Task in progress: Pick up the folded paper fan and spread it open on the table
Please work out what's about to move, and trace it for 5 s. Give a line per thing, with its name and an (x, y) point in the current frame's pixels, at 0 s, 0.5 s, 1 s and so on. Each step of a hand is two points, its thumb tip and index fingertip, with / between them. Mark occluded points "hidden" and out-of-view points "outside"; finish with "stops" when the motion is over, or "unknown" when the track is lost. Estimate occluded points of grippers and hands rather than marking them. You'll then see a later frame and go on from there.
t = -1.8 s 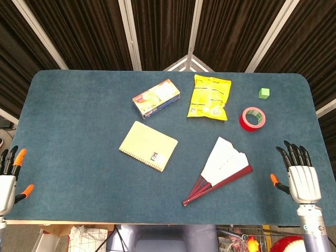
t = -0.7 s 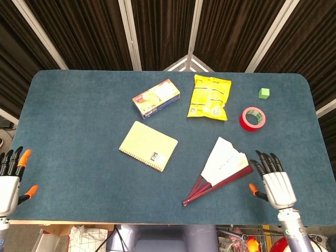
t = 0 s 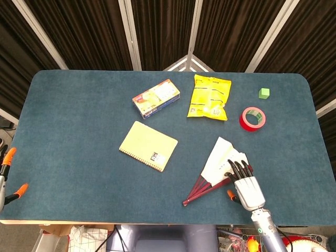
white paper folding fan with dark red ribs: (220, 168) (220, 168) (221, 167) (223, 164) (227, 160) (226, 155) (211, 150) (189, 140) (156, 147) (131, 157) (132, 157)
left hand: (27, 184)/(15, 148) (28, 184)/(16, 148) (29, 185)/(18, 149) (30, 185)/(20, 149) (31, 185)/(22, 150) (34, 185)/(27, 149) (48, 182)/(46, 147) (67, 176)/(67, 142) (90, 173)/(90, 141) (108, 173)/(110, 146) (111, 170)/(112, 160)
right hand: (228, 191)/(225, 174) (223, 188)/(220, 175) (220, 186)/(220, 177) (220, 182)/(222, 176) (220, 176)/(221, 170) (217, 167)/(218, 161) (205, 156)/(205, 151) (182, 147)/(182, 142) (150, 152)/(150, 146) (127, 163)/(126, 157) (128, 162)/(127, 156)

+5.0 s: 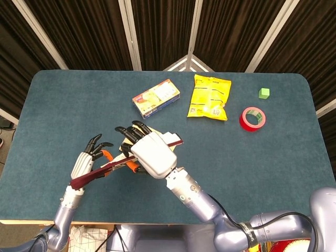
white paper folding fan with dark red ribs: (132, 157) (142, 145) (159, 140) (173, 136) (171, 138) (168, 140) (170, 139) (170, 136) (162, 132) (157, 132) (156, 129)
left hand: (111, 170)/(112, 160) (108, 165)/(111, 156) (100, 155)/(98, 152) (95, 149)/(91, 143) (110, 159)/(107, 131) (128, 161)/(126, 135) (142, 158)/(139, 142) (136, 154)/(135, 145) (117, 147)/(116, 139) (105, 143)/(105, 136) (100, 141)/(100, 135)
right hand: (128, 162)/(127, 156) (137, 155)/(137, 149) (156, 145)/(157, 139) (173, 136)/(174, 131) (170, 138)/(170, 133) (166, 143)/(167, 138) (169, 143)/(169, 137) (174, 139)/(175, 134) (187, 131)/(188, 126) (198, 129)/(199, 124) (205, 129)/(206, 125)

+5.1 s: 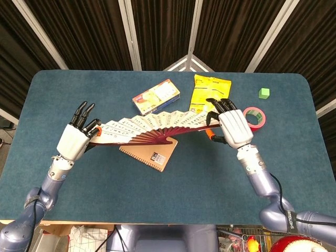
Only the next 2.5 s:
white paper folding fan with dark red ribs: (156, 129) (154, 136) (149, 142) stops
left hand: (100, 140)/(99, 135) (100, 141)/(101, 135) (100, 140)/(102, 133) (87, 143)/(101, 112) (69, 152)/(80, 117) (45, 178)/(45, 142)
right hand: (207, 130)/(208, 125) (207, 139)/(208, 135) (228, 141)/(222, 113) (233, 140)/(228, 113) (232, 142)/(228, 115) (229, 150)/(227, 122)

